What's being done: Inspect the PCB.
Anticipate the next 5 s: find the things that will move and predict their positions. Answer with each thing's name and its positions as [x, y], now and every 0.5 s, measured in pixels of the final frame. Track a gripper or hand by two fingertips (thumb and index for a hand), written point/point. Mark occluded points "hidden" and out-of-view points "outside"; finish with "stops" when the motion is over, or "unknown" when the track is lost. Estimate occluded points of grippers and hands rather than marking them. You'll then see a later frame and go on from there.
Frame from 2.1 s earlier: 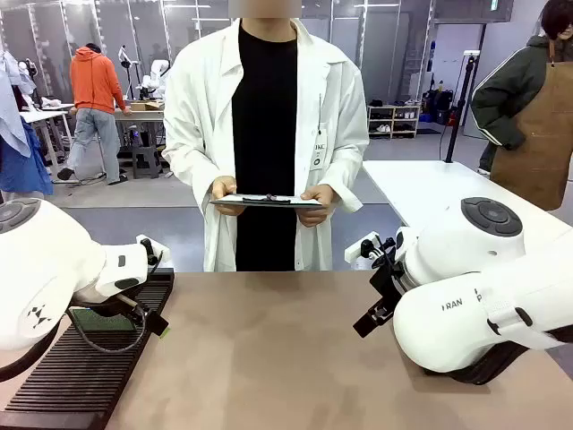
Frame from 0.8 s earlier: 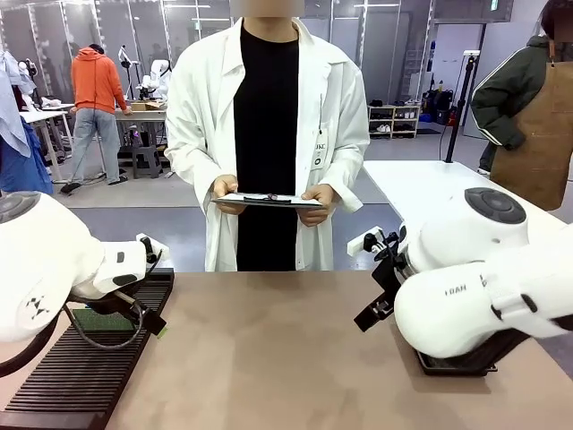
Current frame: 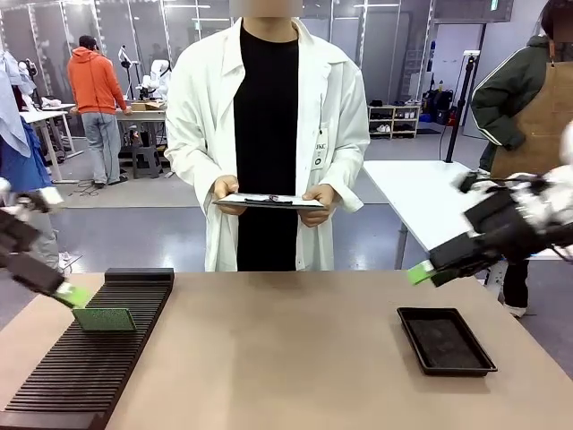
robot's left gripper: [94, 304]/[84, 301] outside outside outside outside outside outside [7, 303]/[37, 257] [8, 307]/[39, 261] [21, 313]/[53, 268] [56, 317]/[83, 279]
robot's right gripper: [428, 286]/[406, 284] [526, 299]/[546, 283] outside outside stops

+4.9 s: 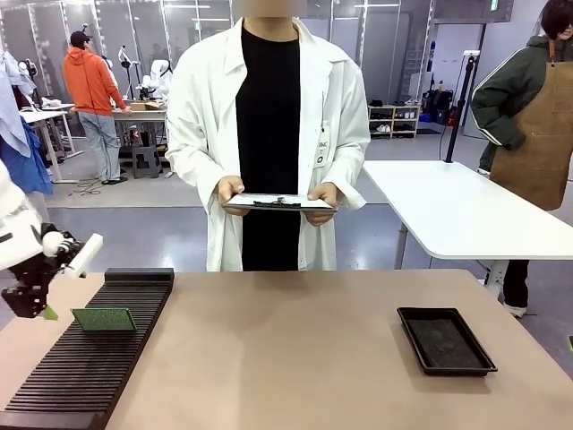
green circuit board: [104, 320] [104, 320] [104, 320] [104, 320] [104, 320] [103, 318] [91, 288] [109, 278] [121, 258] [133, 238] [155, 217]
hand on the right: [309, 197]/[304, 211] [308, 197]/[304, 212] [308, 197]/[304, 212] [310, 198]/[305, 213] [309, 197]/[305, 213] [312, 198]/[306, 213] [321, 197]/[307, 213] [323, 194]/[308, 210] [314, 193]/[305, 211] [305, 192]/[302, 212] [304, 193]/[304, 212]
robot's left gripper: [52, 317]/[80, 278] [63, 322]/[88, 286] [71, 333]/[93, 299] [90, 328]/[95, 320] [87, 333]/[93, 322] [87, 327]/[88, 326] [74, 305]/[75, 304] [101, 302]/[102, 302] [107, 303]/[108, 302] [113, 279]/[113, 280] [158, 224]/[158, 225]

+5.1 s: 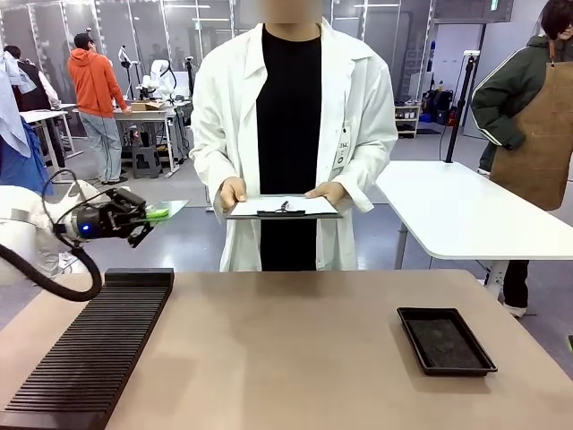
green circuit board: [162, 211] [178, 208] [178, 208] [178, 208] [178, 208] [177, 209] [177, 209] [179, 208] [190, 202] [222, 185] [251, 174]
clipboard with white paper: [283, 208] [286, 211] [294, 212] [292, 202] [295, 195] [295, 190] [284, 190] [276, 194] [279, 207] [283, 212] [288, 211]
pink pen: [285, 205] [287, 211] [295, 213] [294, 200] [295, 191] [294, 185] [283, 186] [276, 189] [280, 204] [284, 212] [290, 211]
hand on the left: [242, 200]/[246, 214] [246, 202]/[248, 215] [246, 201]/[249, 214] [227, 203]/[235, 212] [197, 201]/[207, 214] [173, 200]/[184, 216] [176, 200]/[186, 215] [179, 200]/[188, 214] [190, 195]/[198, 206] [220, 180]/[224, 190] [245, 169]/[251, 178]
hand on the right: [305, 194]/[306, 211] [312, 197]/[313, 212] [317, 198]/[320, 213] [317, 193]/[317, 214] [314, 187]/[310, 204] [310, 182]/[303, 196] [305, 183]/[298, 197] [302, 185]/[297, 201] [305, 192]/[307, 213] [306, 195]/[310, 211] [310, 196]/[313, 211]
robot's left gripper: [168, 215]/[168, 216] [191, 206]/[191, 207] [190, 207]/[190, 208] [190, 207]/[190, 208] [190, 207]/[190, 208] [190, 207]/[190, 208] [190, 207]/[190, 208] [190, 205]/[191, 210] [183, 195]/[188, 221] [174, 189]/[181, 225] [173, 191]/[180, 228]

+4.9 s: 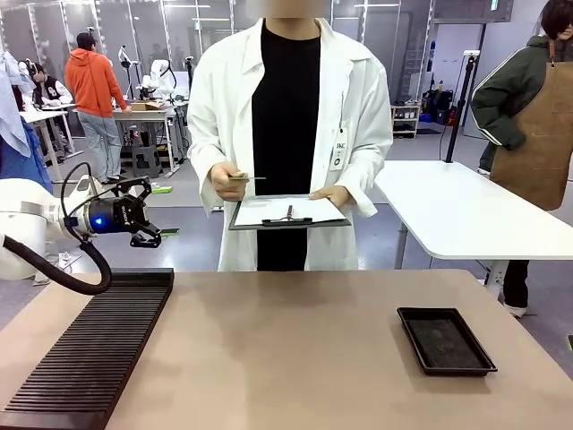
green circuit board: [244, 178] [275, 155] [293, 142] [295, 142] [292, 147] [289, 153] [288, 158] [302, 156] [345, 129] [360, 148] [363, 207]
clipboard with white paper: [288, 211] [288, 208] [288, 199] [289, 196] [290, 199] [291, 202] [292, 202] [304, 205] [329, 205] [333, 208] [323, 218]
pink pen: [290, 211] [290, 208] [290, 198] [290, 194] [292, 198] [292, 201] [293, 201] [307, 204] [332, 204] [333, 206] [325, 216]
hand on the left: [242, 175]/[246, 183] [260, 147]/[268, 159] [273, 137]/[281, 147] [276, 135]/[282, 145] [275, 133]/[278, 145] [272, 149]/[281, 159] [269, 154]/[276, 163] [278, 156]/[288, 163] [320, 136]/[339, 144] [337, 157]/[351, 165] [346, 201]/[345, 213]
hand on the right: [310, 196]/[313, 211] [311, 194]/[314, 209] [312, 190]/[309, 206] [312, 189]/[308, 206] [312, 189]/[311, 210] [312, 190]/[313, 212] [312, 190]/[315, 212] [321, 191]/[324, 213] [340, 192]/[341, 214] [345, 195]/[344, 217] [340, 198]/[338, 225]
robot's left gripper: [173, 191]/[180, 228] [150, 183]/[159, 223] [108, 183]/[123, 225] [119, 183]/[132, 225] [106, 187]/[120, 229] outside outside outside stops

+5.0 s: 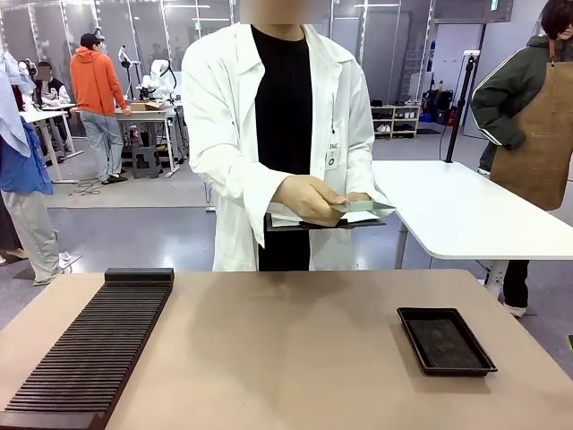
clipboard with white paper: [323, 218] [326, 217] [329, 216] [331, 216] stops
pink pen: [325, 216] [327, 215] [330, 215] [332, 214] stops
hand on the left: [346, 201]/[345, 213] [348, 200]/[348, 212] [350, 199]/[351, 210] [352, 199]/[353, 210] [354, 201]/[355, 212] [356, 201]/[357, 213] [356, 201]/[356, 213] [353, 199]/[352, 214] stops
hand on the right: [340, 198]/[338, 225] [345, 198]/[343, 223] [349, 199]/[348, 221] [353, 199]/[352, 220] [355, 199]/[354, 220] [357, 200]/[357, 220] [358, 200]/[357, 220] [355, 198]/[354, 220] stops
robot's right gripper: outside [554, 346]/outside [508, 295]/[536, 251] [459, 262]/[475, 210] [413, 245]/[419, 192] [382, 243]/[383, 192] [365, 220]/[365, 208] [358, 219]/[358, 208] [357, 218]/[357, 216] stops

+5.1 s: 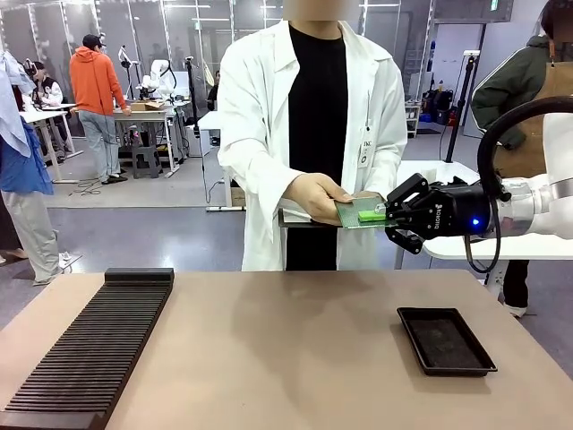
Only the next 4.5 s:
green circuit board: [366, 212] [366, 212] [366, 211] [367, 214] [381, 233] [422, 270] [439, 293] [441, 306] [438, 319] [437, 327]
clipboard with white paper: [335, 216] [325, 216] [313, 216] [309, 219] [305, 221] [304, 208] [306, 196] [301, 187] [297, 185] [301, 189]
pink pen: [336, 214] [325, 214] [314, 215] [310, 218] [306, 219] [297, 200] [302, 162] [295, 157] [296, 157] [288, 160]
hand on the left: [351, 199]/[351, 216] [336, 192]/[346, 219] [315, 185]/[341, 222] [309, 189]/[332, 218] [307, 195]/[301, 203] [304, 198]/[295, 203] [307, 162]/[305, 170] [298, 156]/[301, 165] [298, 159]/[303, 167] [289, 162]/[295, 169]
hand on the right: [352, 196]/[352, 219] [341, 197]/[340, 219] [326, 197]/[327, 220] [323, 200]/[325, 221] [325, 202]/[327, 220] [327, 196]/[328, 211] [329, 188]/[322, 200] [322, 182]/[310, 192] [313, 181]/[300, 191] [311, 182]/[302, 193]
robot's right gripper: [358, 220]/[358, 218] [358, 219]/[358, 218] [358, 219]/[358, 218] [358, 219]/[358, 218] [376, 248]/[375, 246] [419, 285]/[419, 284] [436, 306]/[435, 306] [435, 316]/[434, 315] [431, 332]/[430, 332] [437, 341]/[425, 326]

